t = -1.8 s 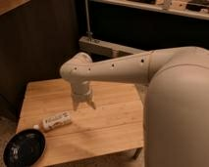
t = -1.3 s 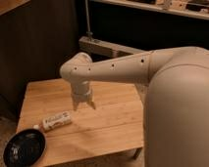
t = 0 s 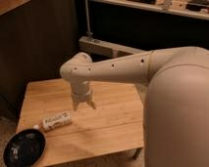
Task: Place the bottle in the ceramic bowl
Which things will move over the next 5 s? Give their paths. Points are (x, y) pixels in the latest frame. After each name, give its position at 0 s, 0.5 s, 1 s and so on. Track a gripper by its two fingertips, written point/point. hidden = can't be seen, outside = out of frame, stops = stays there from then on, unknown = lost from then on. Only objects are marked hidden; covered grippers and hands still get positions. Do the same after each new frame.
robot's right gripper: (74, 108)/(94, 106) (74, 108)/(94, 106) (74, 108)/(94, 106) (75, 111)/(93, 101) (77, 111)/(91, 98) (75, 112)/(86, 96) (76, 112)/(82, 95) (77, 111)/(76, 93) (81, 106)/(74, 88) (75, 106)/(65, 89) (77, 111)/(70, 94)

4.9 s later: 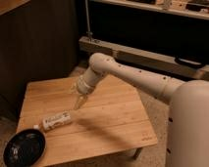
plastic bottle with white label: (55, 122) (55, 122) (55, 122) (55, 122) (55, 122) (55, 122) (55, 122) (54, 122) (51, 122) (52, 119) (57, 112)
black ceramic bowl: (24, 149) (24, 149) (24, 149) (24, 149) (24, 149) (24, 149) (24, 149) (24, 149) (24, 151) (23, 153) (23, 154)
robot's right gripper: (75, 109)/(67, 93) (78, 114)/(71, 98) (73, 115)/(65, 99) (69, 117)/(61, 102) (68, 119)/(60, 105) (66, 123)/(58, 108) (66, 124)/(58, 110) (64, 126)/(56, 112) (57, 124)/(53, 117) (58, 116)/(57, 115) (62, 109)/(61, 108)

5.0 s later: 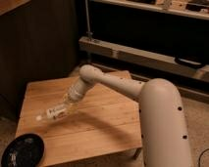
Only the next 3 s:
plastic bottle with white label: (57, 112) (36, 117) (26, 126) (25, 134) (25, 143) (28, 144) (28, 142)
robot's right gripper: (62, 109)/(61, 108) (44, 113)/(43, 112) (20, 124)/(19, 123) (24, 131)/(22, 130) (28, 135)/(26, 134) (31, 138)/(26, 136) (41, 139)/(25, 130)

